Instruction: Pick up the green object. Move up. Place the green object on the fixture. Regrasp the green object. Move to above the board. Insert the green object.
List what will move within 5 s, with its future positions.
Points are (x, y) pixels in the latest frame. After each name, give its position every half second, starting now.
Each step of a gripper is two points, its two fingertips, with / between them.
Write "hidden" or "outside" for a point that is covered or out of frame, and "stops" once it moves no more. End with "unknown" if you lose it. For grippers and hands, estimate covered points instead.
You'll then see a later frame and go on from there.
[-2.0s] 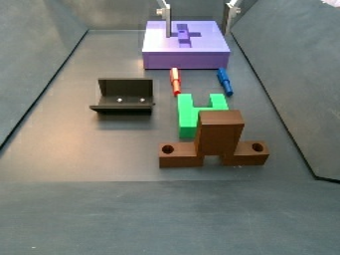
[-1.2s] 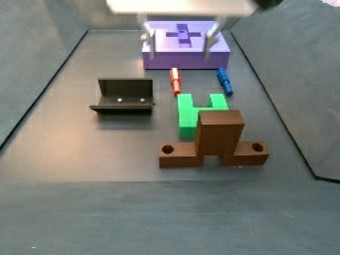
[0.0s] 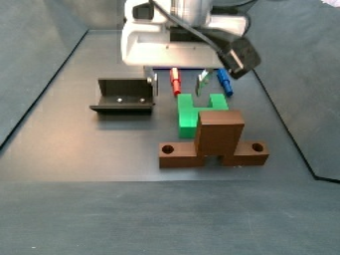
green U-shaped block: (204, 116) (204, 116) (204, 116) (204, 115) (204, 114) (205, 116) (209, 100) (207, 93) (174, 62) (149, 49) (134, 49)
gripper: (156, 93)/(194, 94) (159, 102)/(196, 103) (161, 105)/(197, 106) (172, 106)/(188, 106) (172, 105)/(189, 105) (174, 106)/(191, 106) (175, 93)/(192, 92) (173, 85)/(190, 85) (144, 51)/(161, 52) (124, 35)/(143, 38) (109, 29)/(128, 33)

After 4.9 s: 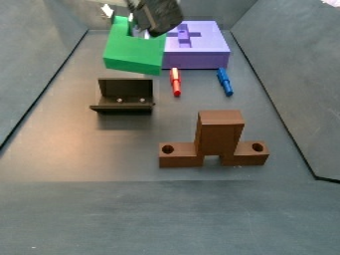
green U-shaped block: (135, 48) (128, 53) (120, 59) (123, 67) (125, 76) (127, 84) stops
gripper: (112, 30)/(130, 33) (104, 34)/(122, 36) (94, 38)/(113, 40) (101, 57)/(119, 59) (101, 63)/(119, 65) (88, 42)/(128, 49) (68, 31)/(111, 36) (66, 33)/(110, 31) (67, 31)/(109, 30) (60, 39)/(104, 40) (72, 47)/(114, 45)

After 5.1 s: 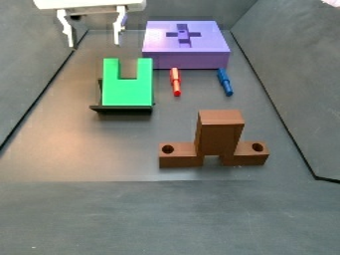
gripper: (74, 47)/(115, 45) (85, 65)/(124, 63) (90, 75)/(128, 74) (88, 76)/(126, 75) (99, 77)/(116, 76) (98, 77)/(115, 76) (99, 77)/(116, 77) (96, 63)/(114, 62) outside outside outside

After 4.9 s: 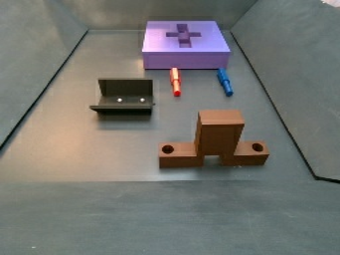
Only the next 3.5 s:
green U-shaped block: hidden hidden hidden (177, 0) (171, 9) (181, 16) (185, 18) (186, 26)
gripper: outside outside outside outside (148, 1)/(162, 2) (158, 12)/(172, 12) (165, 13)/(178, 13) (166, 18)/(178, 19)

